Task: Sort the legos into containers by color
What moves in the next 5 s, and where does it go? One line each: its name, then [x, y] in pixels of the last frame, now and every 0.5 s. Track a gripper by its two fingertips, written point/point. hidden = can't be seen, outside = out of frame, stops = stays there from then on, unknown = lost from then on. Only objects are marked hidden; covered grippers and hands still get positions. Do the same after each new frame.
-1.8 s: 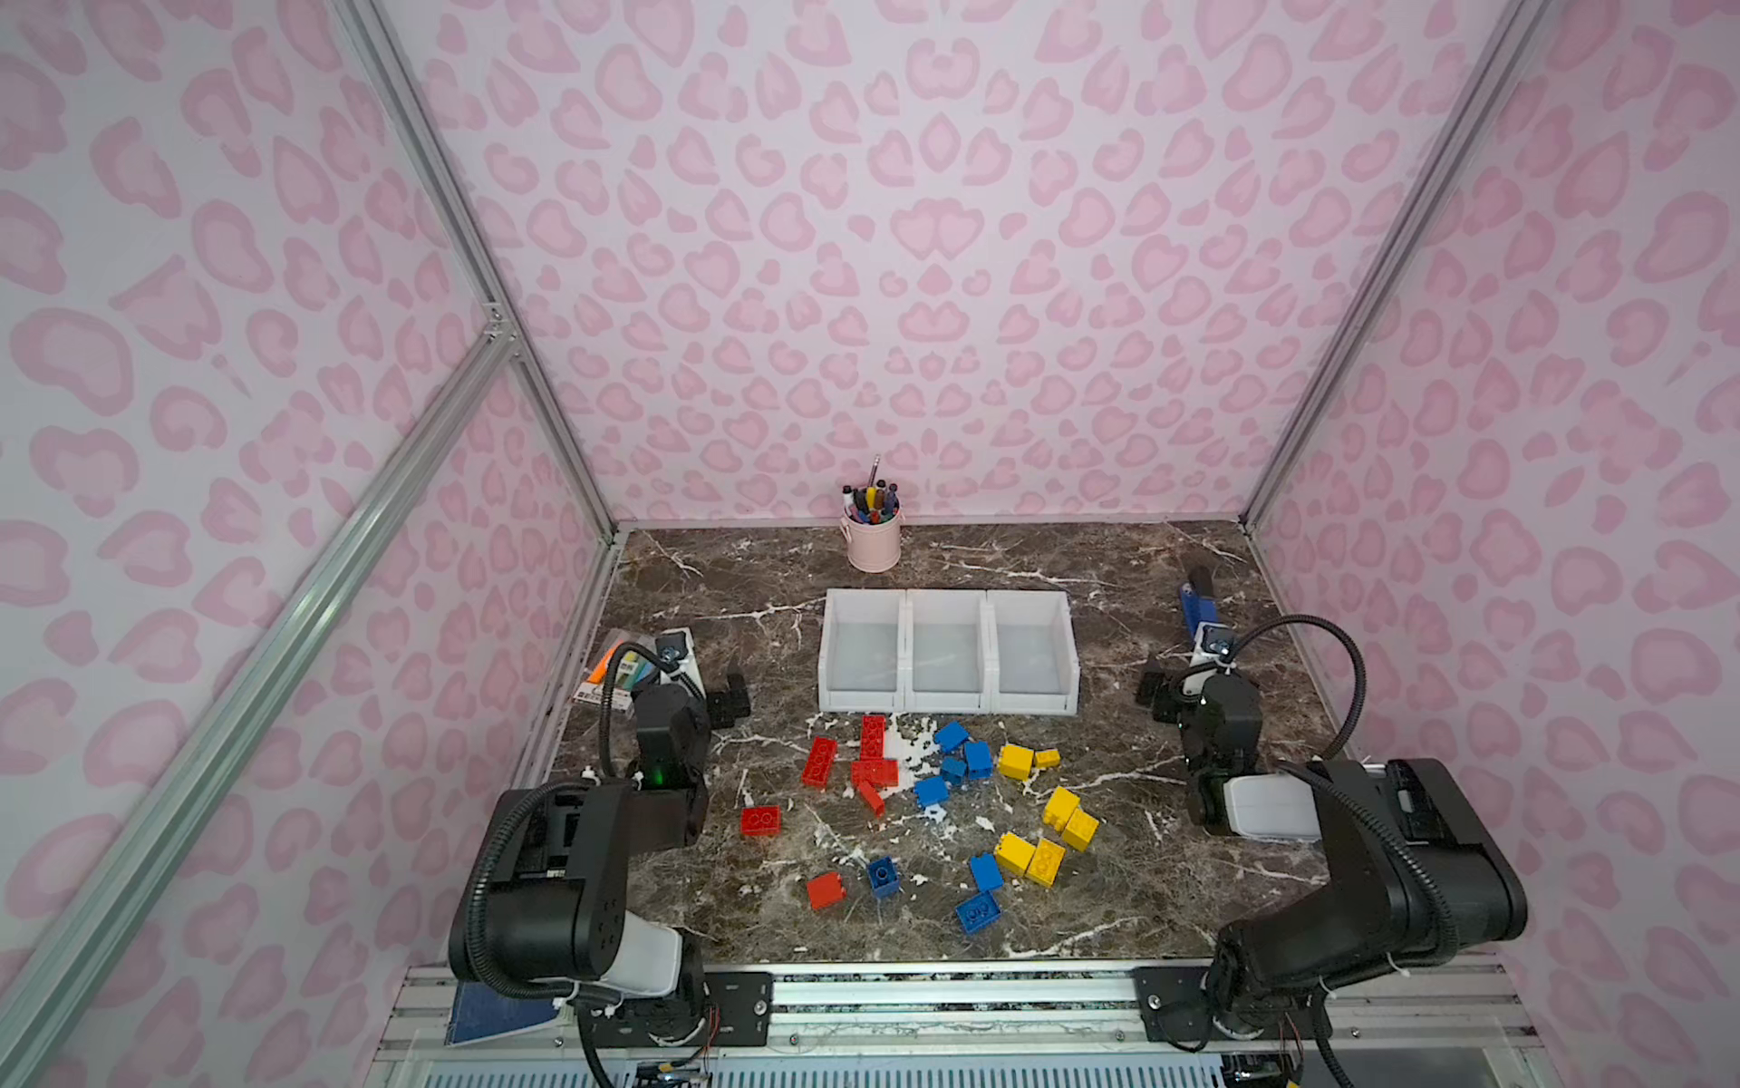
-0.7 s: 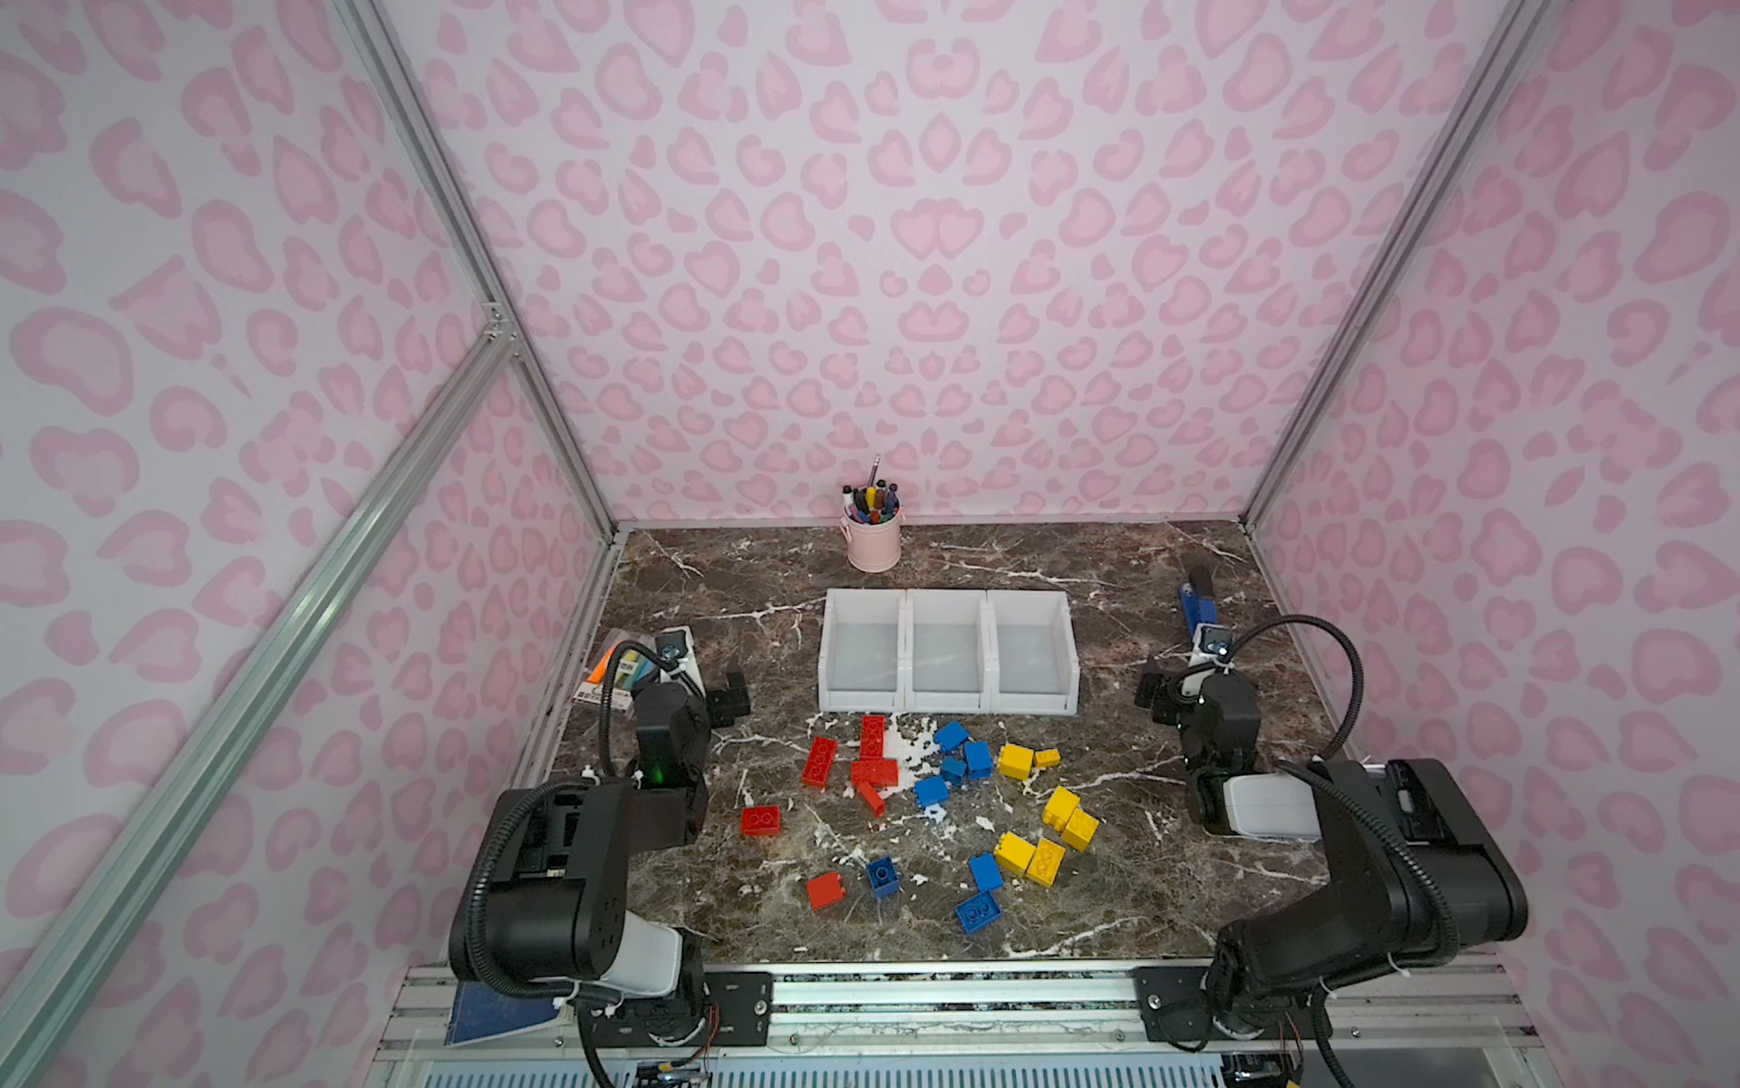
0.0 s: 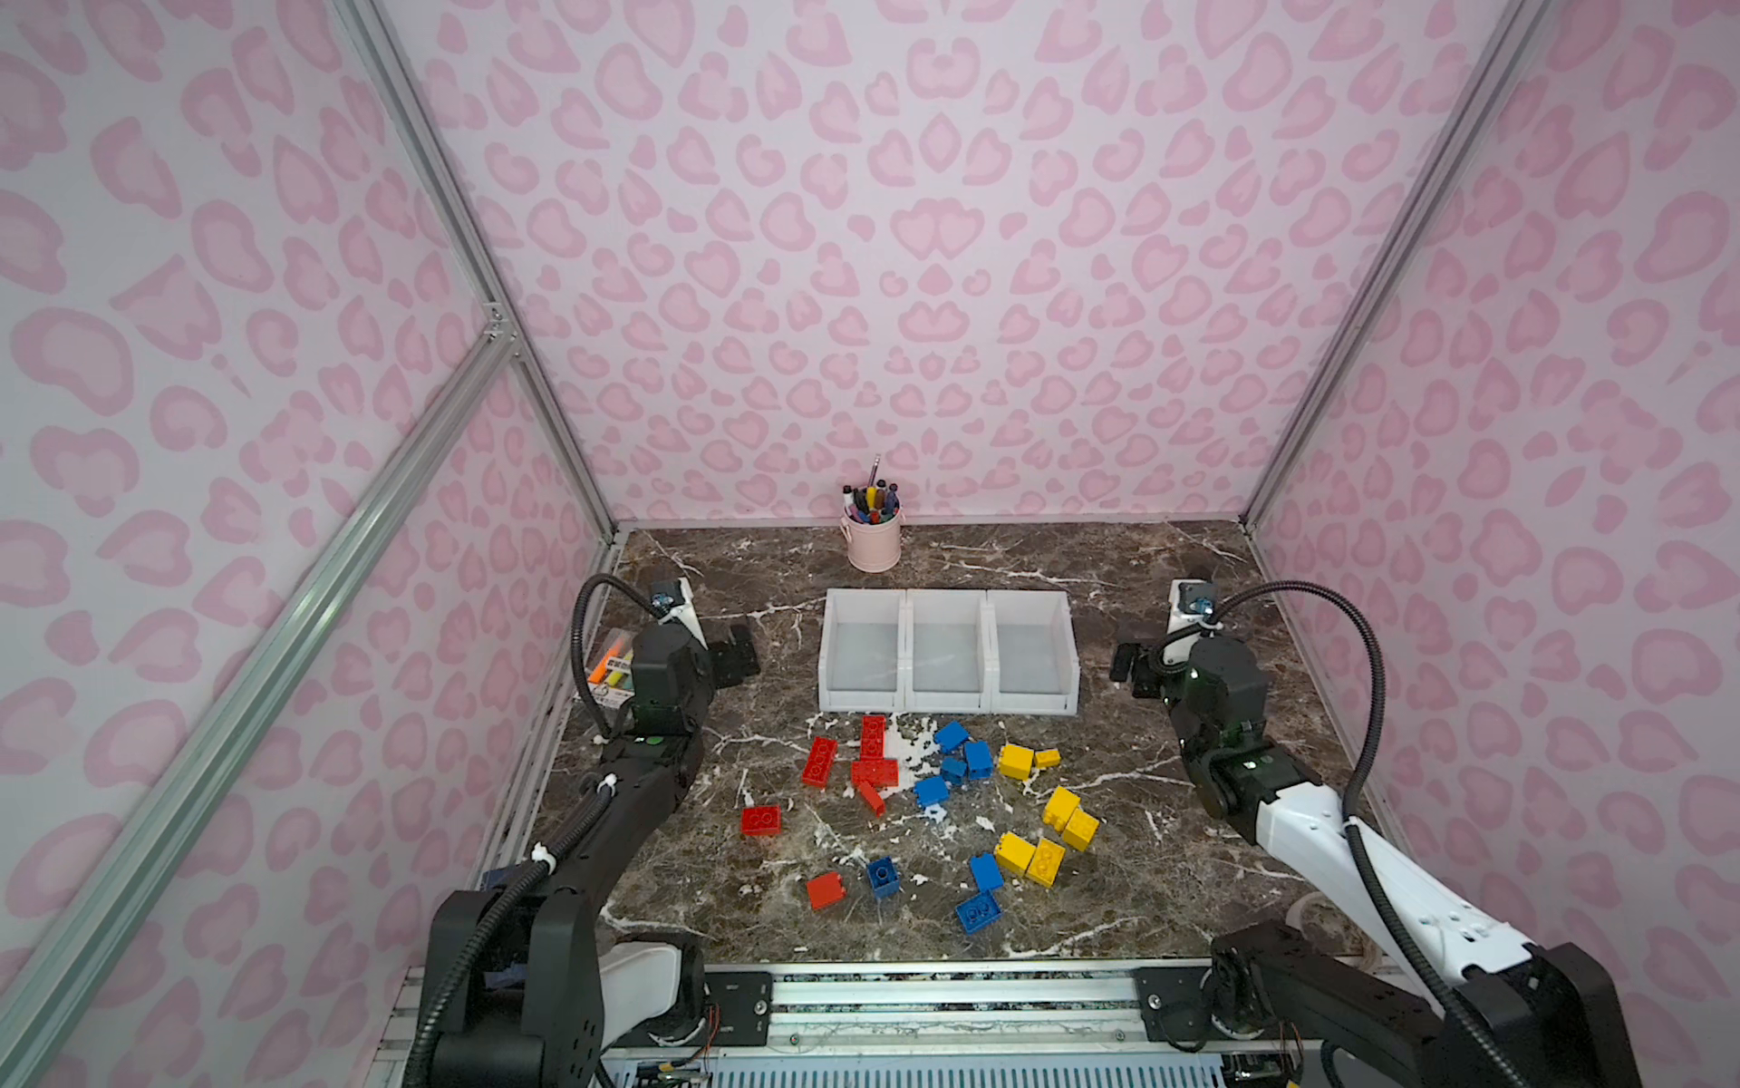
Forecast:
small yellow brick: [1047, 759] hidden hidden hidden hidden hidden hidden hidden hidden hidden [1041, 672]
robot's left gripper: [683, 633]/[748, 621] [736, 685]/[799, 673] [756, 708]/[820, 698] [766, 711]/[830, 701] [765, 717]/[829, 707] [763, 721]/[827, 710] [763, 722]/[826, 712] [761, 728]/[825, 717] [758, 734]/[822, 722] [755, 743]/[819, 729] [737, 756]/[804, 741]
robot's right gripper: [1117, 626]/[1193, 625] [1061, 714]/[1126, 709] [1013, 745]/[1069, 744] [1050, 753]/[1094, 755] [1037, 757]/[1073, 757] [1033, 758]/[1057, 757] [1038, 736]/[1058, 735] [1020, 654]/[1039, 652] [1015, 647]/[1050, 644] [1025, 663]/[1061, 660] [1055, 710]/[1092, 710]

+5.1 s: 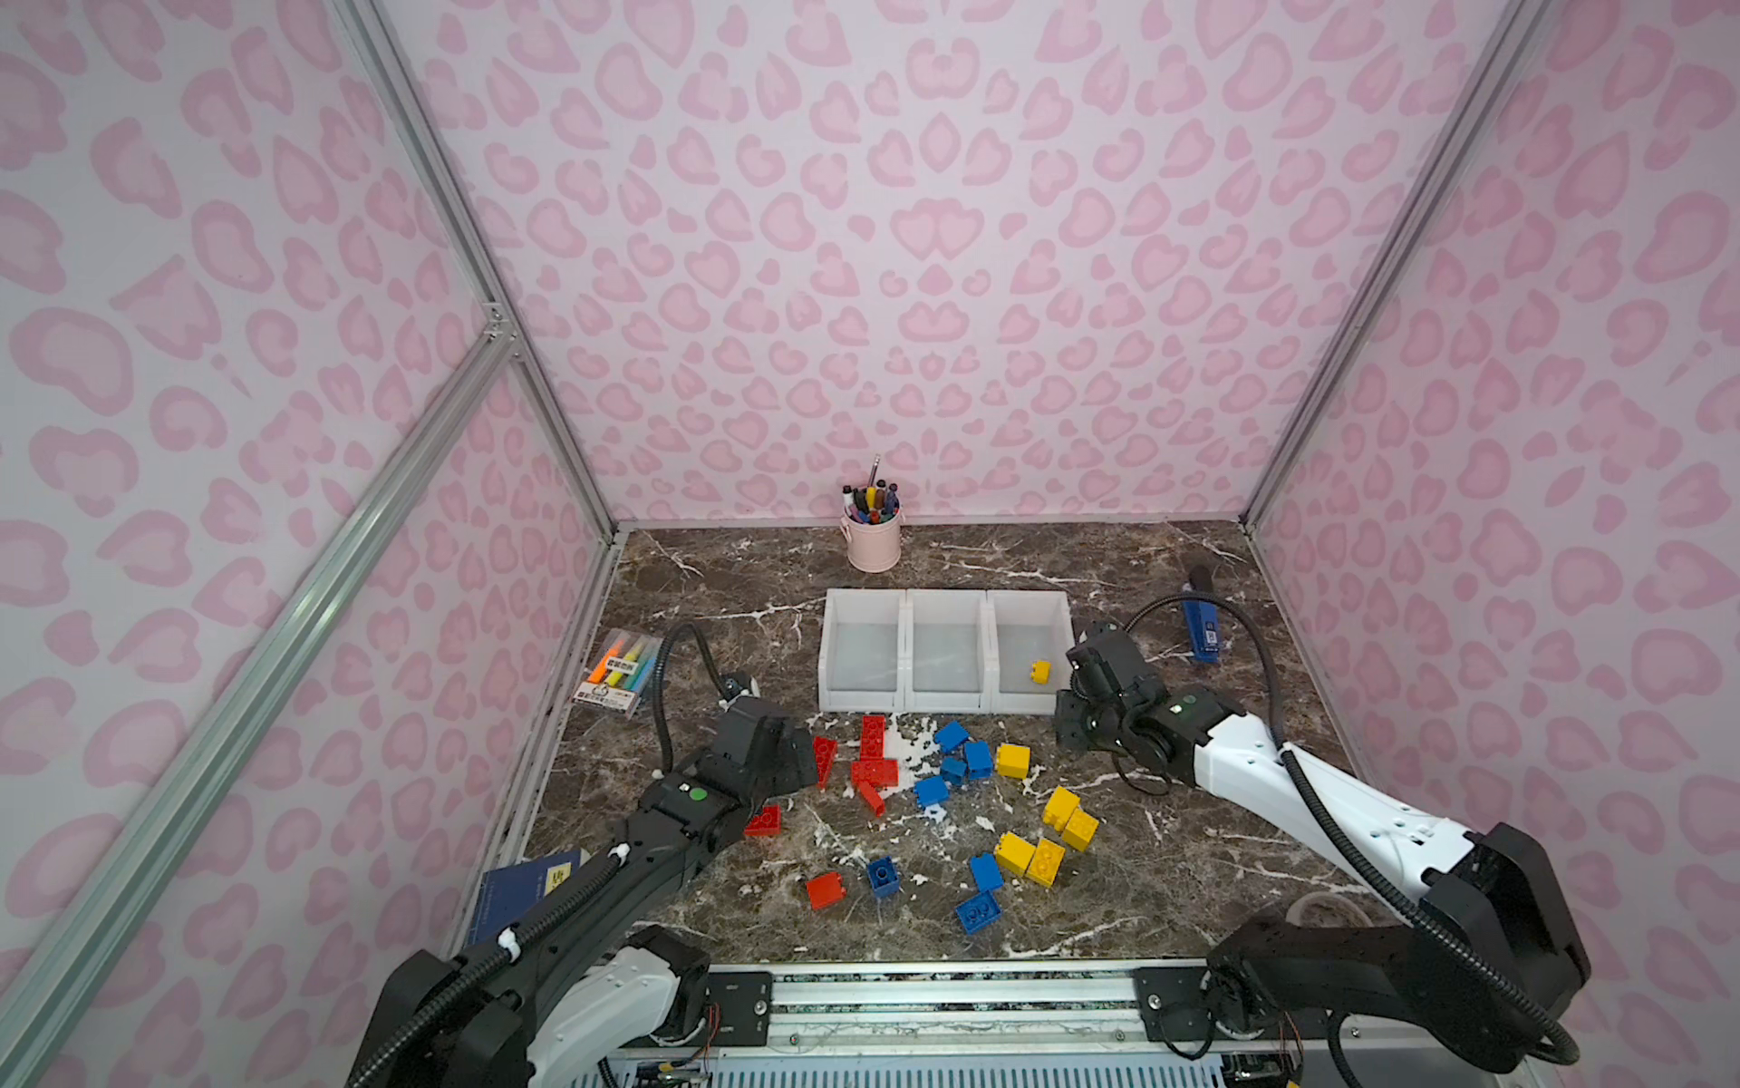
long red brick: [818, 762] hidden hidden hidden [859, 672] [865, 669] stops
blue square brick: [979, 759] [979, 759] [979, 759] [979, 759] [979, 759] [979, 759] [979, 759] hidden hidden hidden [957, 653]
robot's left gripper: [737, 757]/[804, 744] [756, 767]/[820, 764] [793, 760]/[832, 763] [816, 753]/[837, 755] [852, 652]/[873, 655] [838, 652]/[882, 658] [809, 695]/[855, 697] [787, 740]/[835, 737] stops
robot's right gripper: [1057, 715]/[1095, 716] [1058, 718]/[1096, 721] [1054, 721]/[1091, 724] [1058, 720]/[1093, 722] [1065, 716]/[1100, 719] [1070, 726]/[1107, 730] [1000, 735]/[1035, 732] [966, 747]/[996, 743] [965, 752]/[985, 749] [956, 694]/[975, 691] [936, 634]/[974, 628]

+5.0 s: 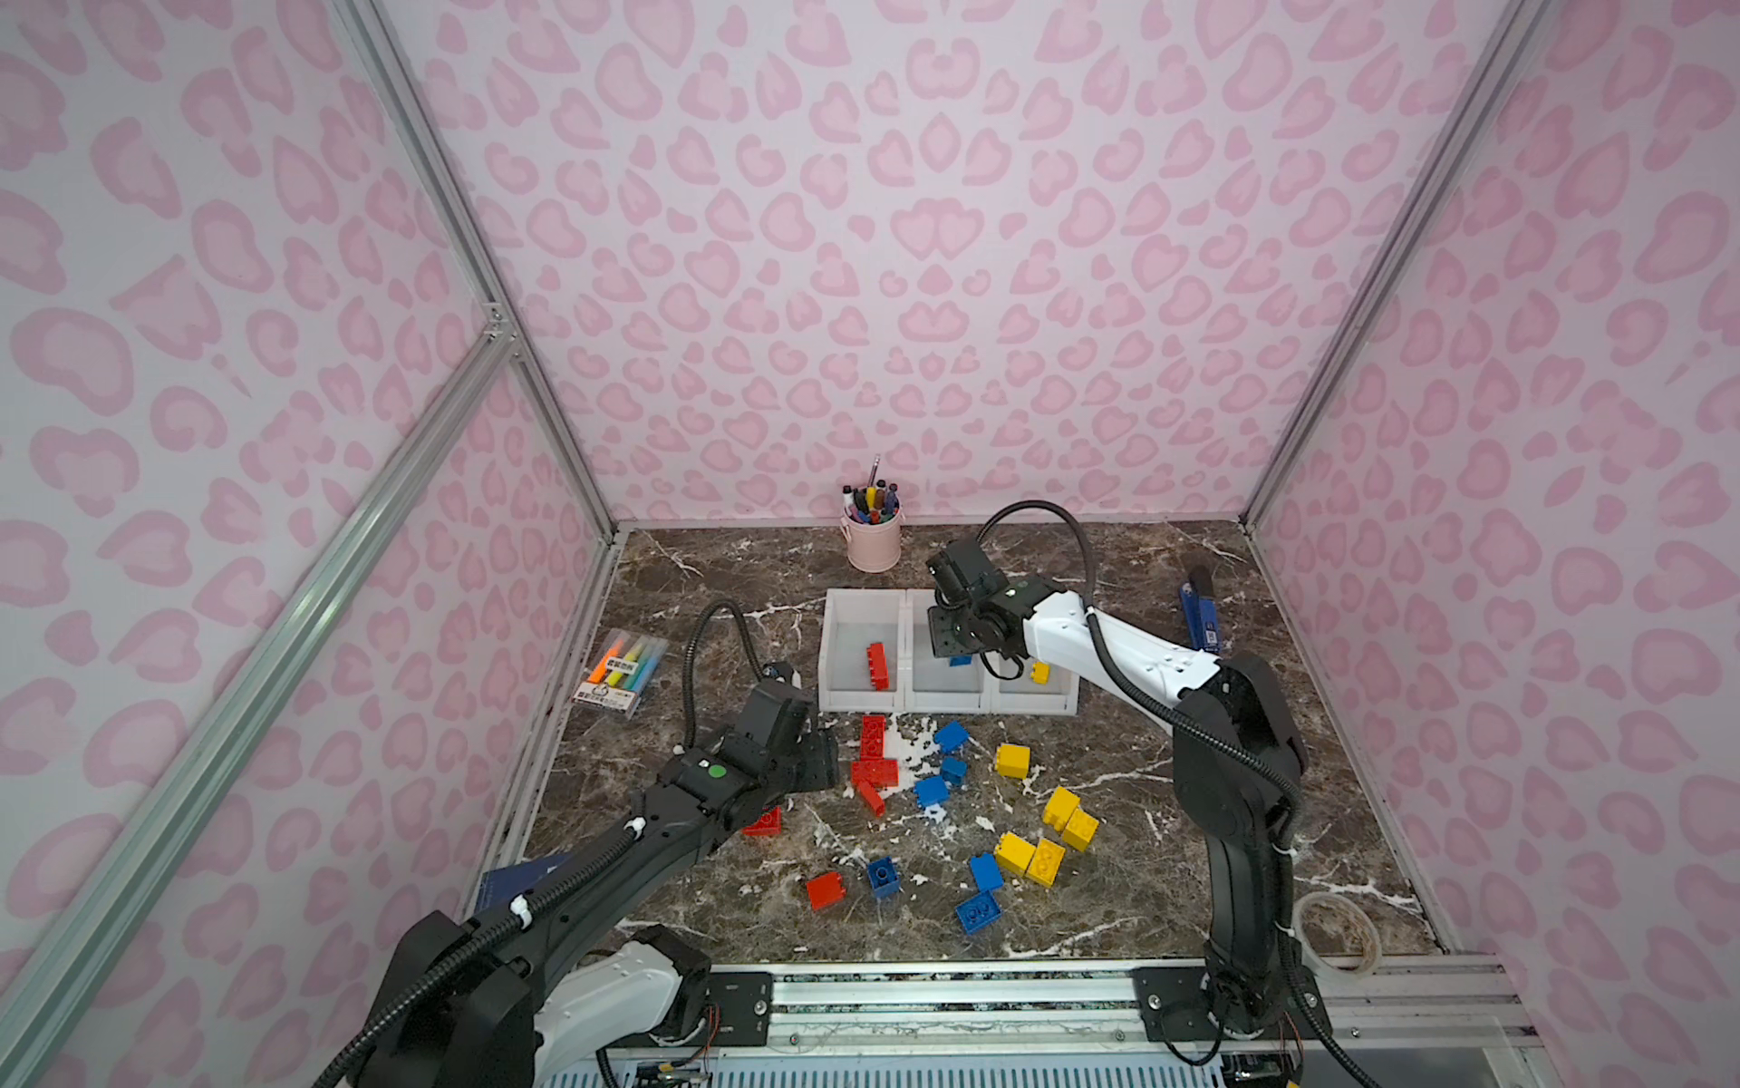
blue square brick: [957, 653] [942, 636] stops
small red brick: [870, 794] [870, 794] [870, 794] hidden hidden hidden hidden hidden [851, 664] stops
robot's left gripper: [789, 753]/[836, 749] [785, 759]/[833, 755] [805, 786]/[853, 786] [846, 794]/[892, 798] [851, 801]/[874, 802] [853, 796]/[864, 797] [865, 707]/[877, 708] [847, 659]/[871, 661] [821, 685]/[858, 686] [792, 743]/[831, 739] [796, 750]/[836, 746]
robot's right gripper: [936, 633]/[974, 628] [946, 652]/[989, 644] [996, 722]/[1042, 716] [1009, 732]/[1056, 730] [1011, 733]/[1057, 732] [1009, 734]/[1054, 732] [1010, 732]/[1055, 731] [1021, 732]/[1066, 732] [1010, 747]/[1056, 745] [959, 756]/[1001, 750] [933, 759]/[974, 754]

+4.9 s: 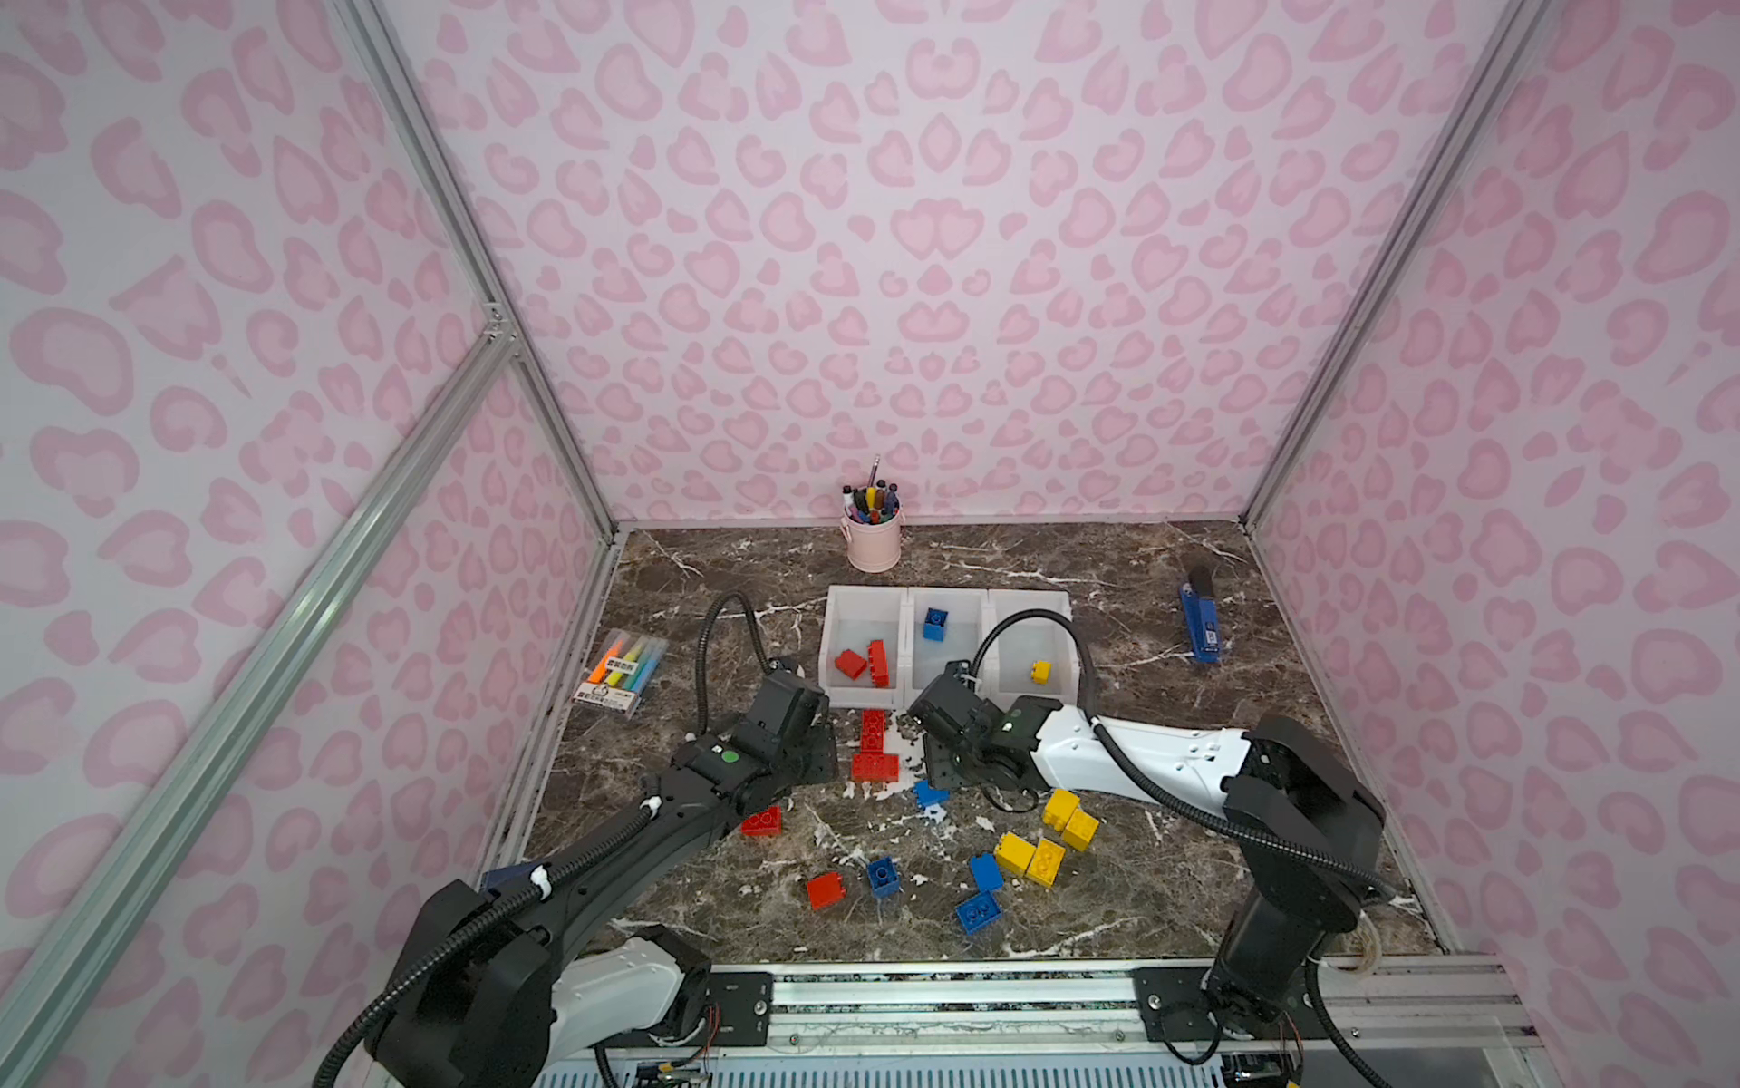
robot's left gripper: [795, 749]/[834, 745] [800, 753]/[840, 750] [800, 756]/[840, 753] [796, 760]/[836, 757] [786, 771]/[827, 766] [768, 784]/[810, 778] [739, 814]/[788, 805] [734, 820]/[779, 813] [758, 805]/[791, 801] [819, 688]/[852, 688] [833, 634]/[863, 636]
robot's right gripper: [933, 760]/[975, 754] [944, 765]/[974, 762] [955, 765]/[978, 763] [948, 671]/[970, 669] [937, 653]/[973, 649] [961, 661]/[1000, 658] [969, 710]/[1010, 705] [979, 726]/[1021, 723] [984, 724]/[1024, 722] [993, 717]/[1033, 716] [998, 733]/[1038, 733]

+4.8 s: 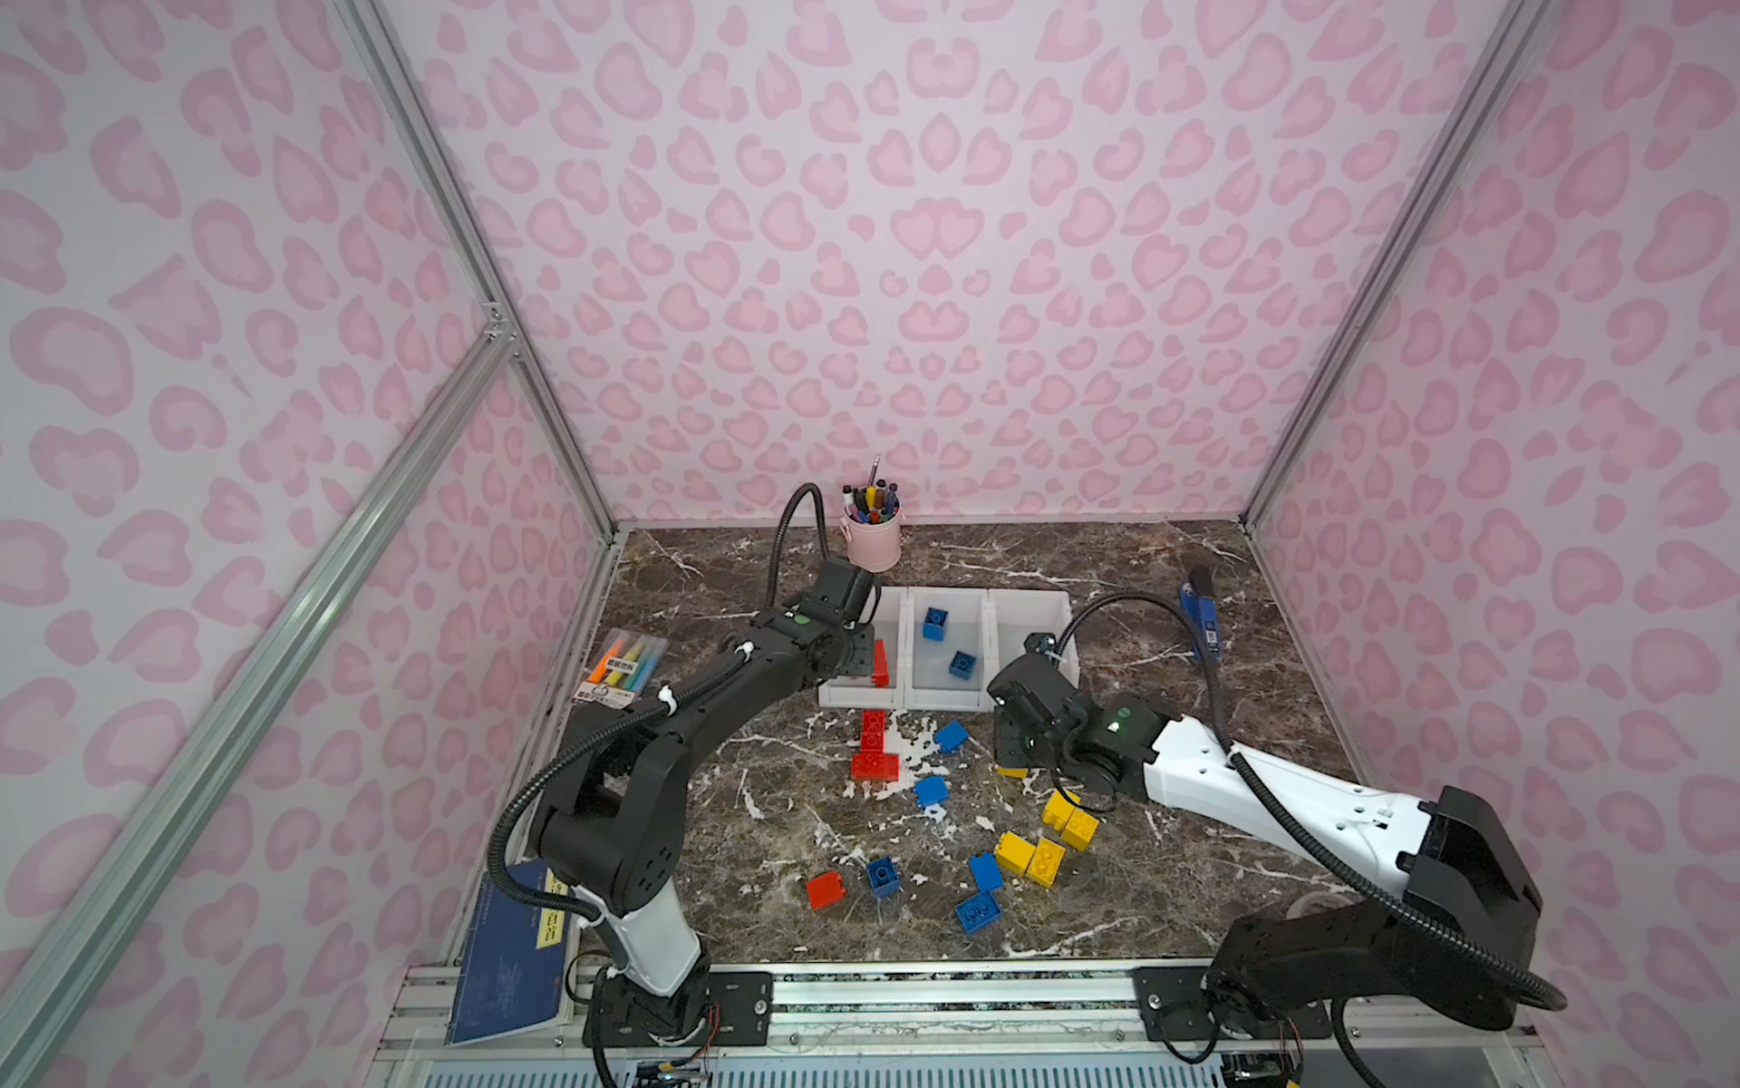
yellow square brick: [1014, 762] hidden hidden hidden [1014, 762] [1014, 762] [1014, 762] hidden hidden hidden [1019, 658]
robot's left gripper: [830, 648]/[861, 649] [831, 631]/[866, 633] [828, 620]/[871, 622] [805, 664]/[850, 663] [791, 715]/[838, 711] [794, 733]/[841, 728] [788, 746]/[835, 740] [789, 747]/[835, 741] [790, 750]/[837, 745] [792, 761]/[839, 756] [796, 766]/[843, 763]
robot's right gripper: [997, 729]/[1038, 729] [999, 735]/[1039, 735] [995, 738]/[1036, 738] [1000, 748]/[1043, 748] [1013, 770]/[1055, 770] [1019, 762]/[1062, 764] [989, 745]/[1031, 746] [1001, 746]/[1027, 748] [1022, 654]/[1048, 655] [1002, 640]/[1047, 640] [1008, 658]/[1055, 657]

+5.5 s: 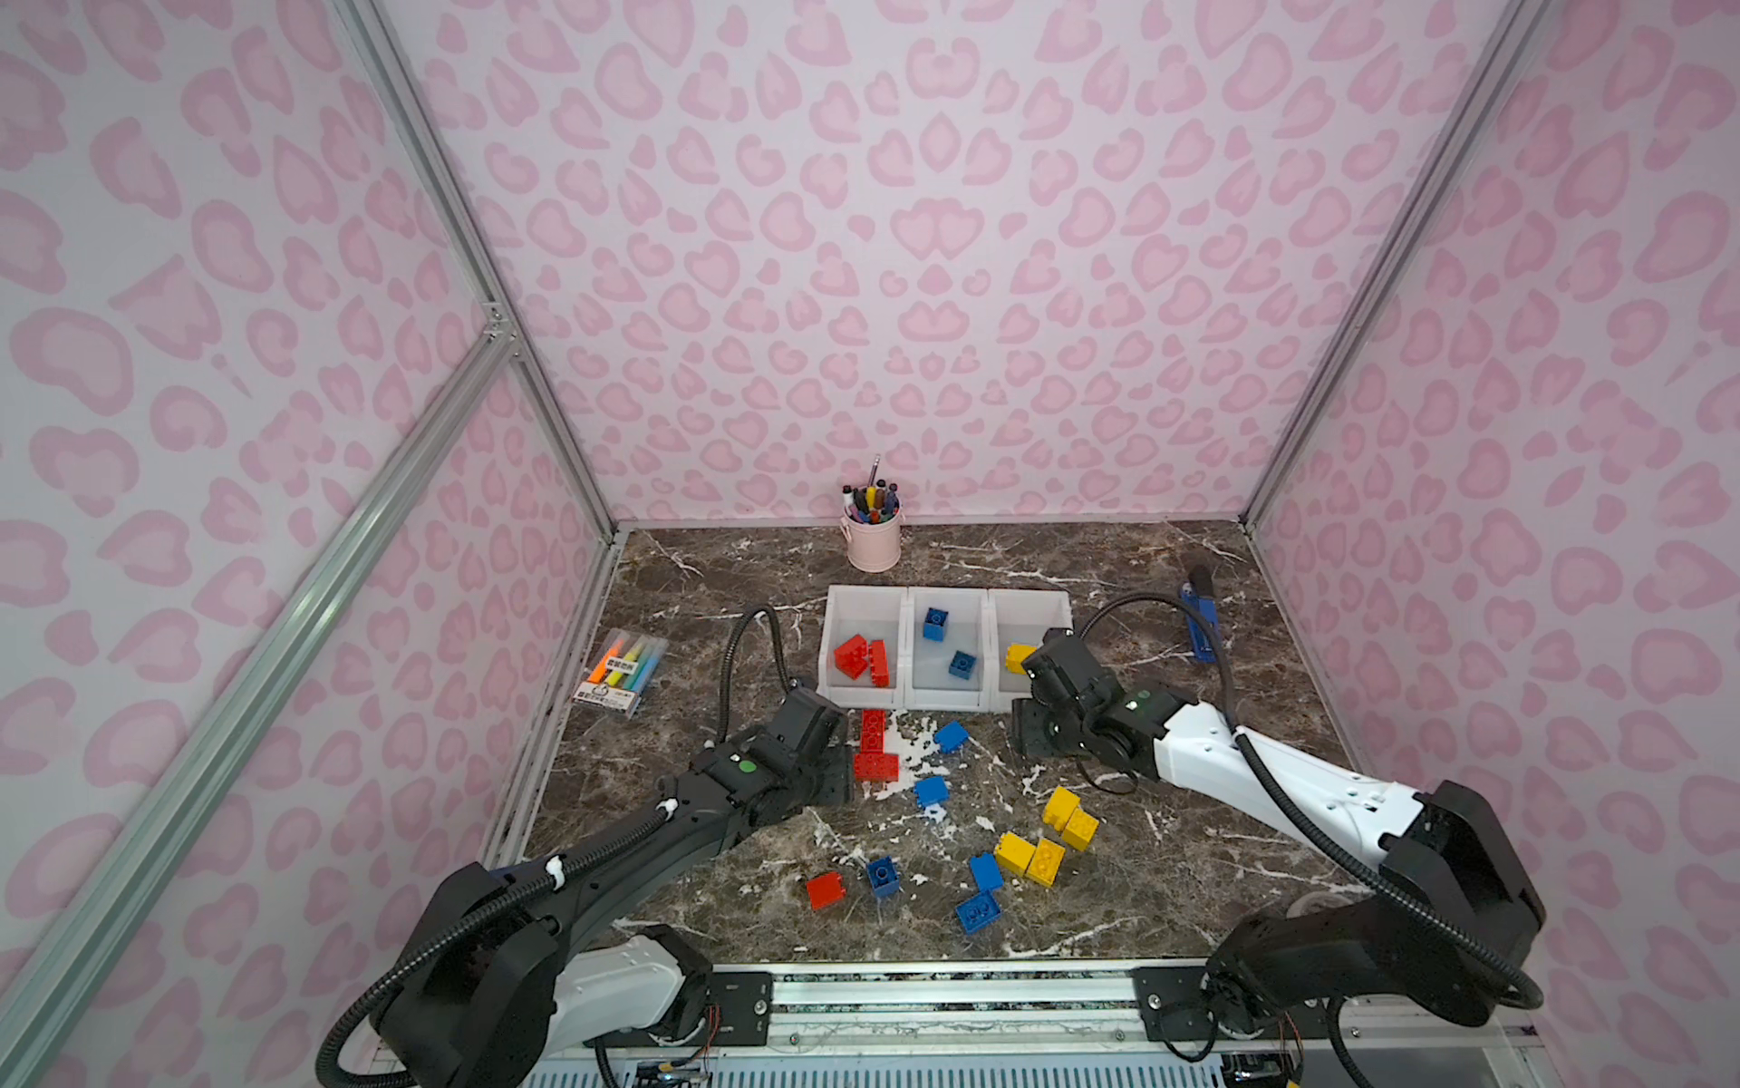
red rectangular brick: [875, 767] [875, 767] hidden hidden hidden [865, 675] hidden hidden [856, 677] stops
robot's left gripper: [802, 771]/[849, 770] [832, 767]/[880, 772] [852, 757]/[904, 765] [856, 762]/[897, 768] [847, 691]/[891, 697] [844, 647]/[886, 652] [833, 654]/[883, 659] [798, 703]/[850, 703] [780, 740]/[833, 734] stops
robot's right gripper: [1014, 728]/[1062, 726] [1016, 741]/[1065, 744] [1014, 742]/[1062, 745] [1015, 746]/[1064, 749] [1016, 742]/[1064, 746] [1021, 745]/[1070, 749] [1019, 749]/[1068, 752] [970, 745]/[1015, 740] [935, 746]/[975, 731] stops

